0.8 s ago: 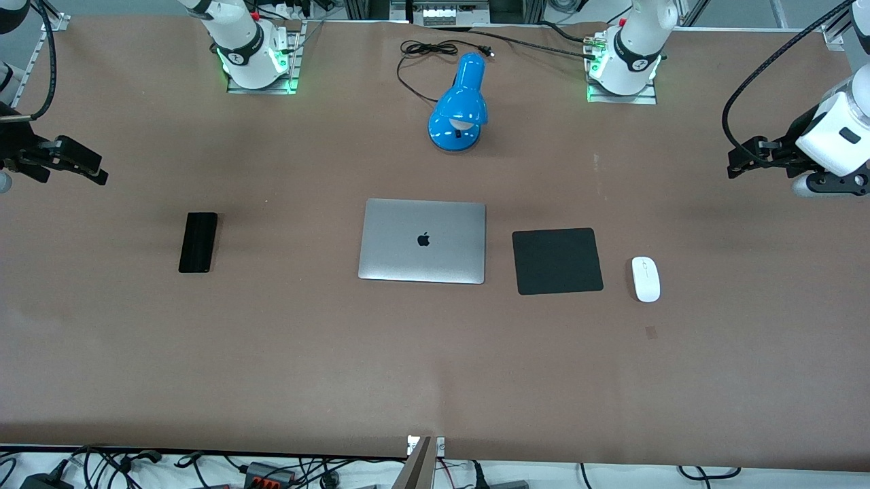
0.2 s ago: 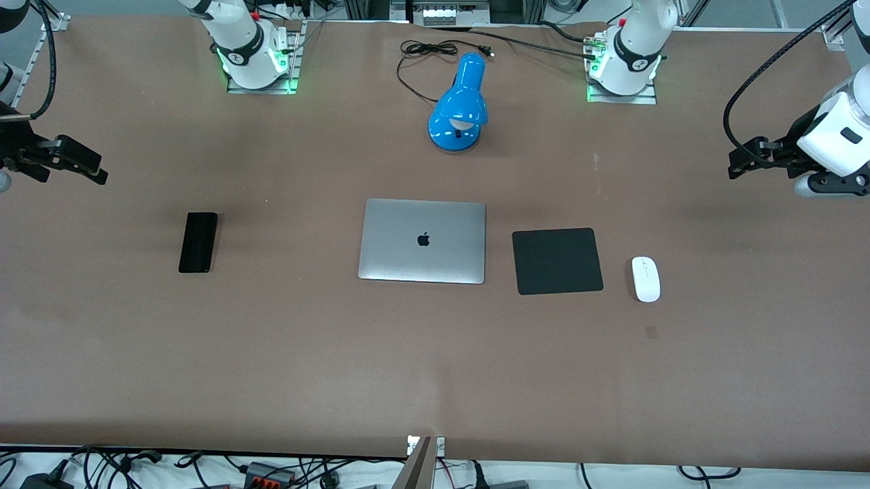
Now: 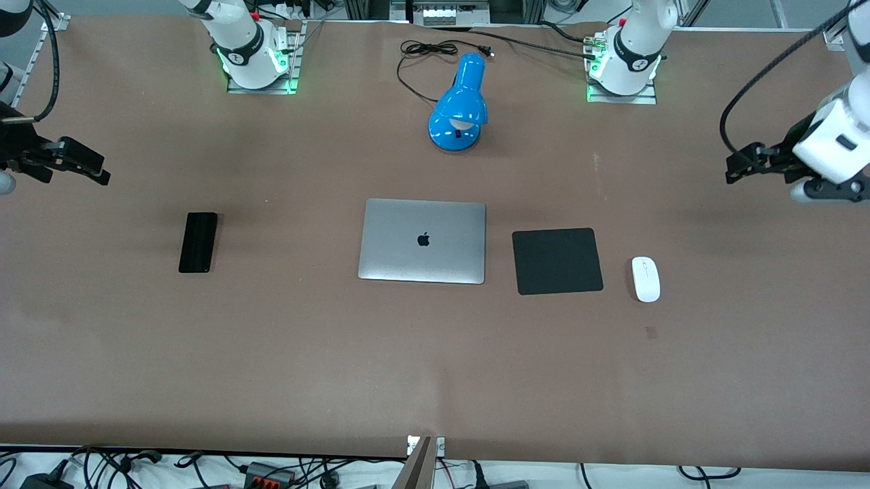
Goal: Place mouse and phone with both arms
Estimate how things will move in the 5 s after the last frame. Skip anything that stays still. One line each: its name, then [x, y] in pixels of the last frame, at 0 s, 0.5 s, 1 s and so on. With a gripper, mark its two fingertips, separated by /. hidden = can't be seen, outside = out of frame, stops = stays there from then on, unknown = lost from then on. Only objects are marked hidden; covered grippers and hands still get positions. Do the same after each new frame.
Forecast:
black phone: [198, 242] [198, 242] [198, 242] [198, 242] [198, 242] [198, 242] [198, 242] [198, 242] [198, 242] [217, 244] [261, 243]
white computer mouse: [646, 278] [646, 278] [646, 278] [646, 278] [646, 278] [646, 278] [595, 257] [571, 253] stops
left gripper: [109, 181]/[103, 163] [145, 210]/[142, 198] [175, 231]/[175, 222] [197, 240]/[197, 228] [209, 243]/[209, 231] [212, 243]/[212, 231] [218, 243]/[218, 232] [220, 243]/[220, 232] [219, 243]/[219, 232] [236, 244]/[236, 233] [282, 244]/[282, 234]
right gripper: [727, 179]/[729, 160] [687, 243]/[688, 230] [651, 285]/[651, 276] [629, 281]/[629, 272] [625, 277]/[625, 269] [629, 277]/[629, 270] [575, 256]/[576, 249] [553, 254]/[554, 246] [557, 259]/[558, 251] [631, 237]/[634, 227] [675, 200]/[677, 185]

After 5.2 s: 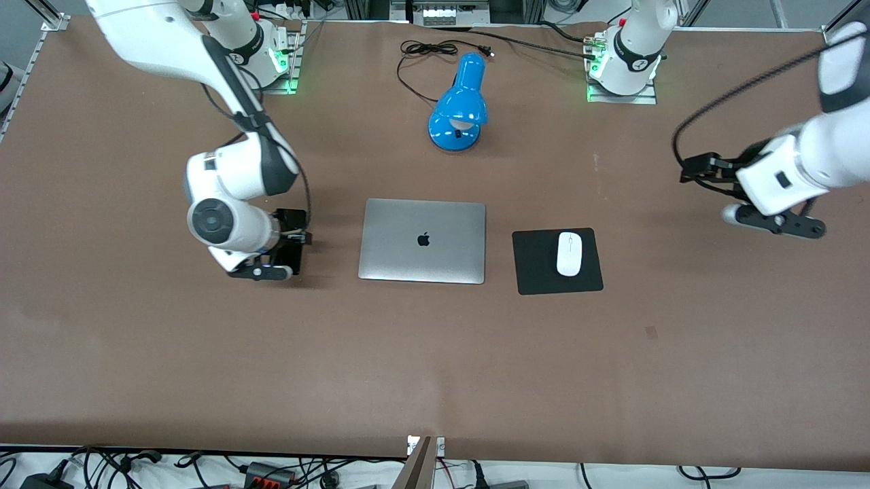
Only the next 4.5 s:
black phone: [287, 242] [329, 240] stops
left gripper: [310, 243]/[310, 234] [351, 243]/[351, 234] [353, 245]/[353, 236] [336, 251]/[335, 241] [291, 254]/[290, 243] [219, 249]/[217, 235] [147, 245]/[144, 228] [104, 230]/[100, 211] [115, 194]/[112, 175] [117, 174]/[114, 155]
right gripper: [681, 179]/[684, 162] [687, 175]/[690, 155] [715, 177]/[716, 157] [724, 174]/[725, 155] stops

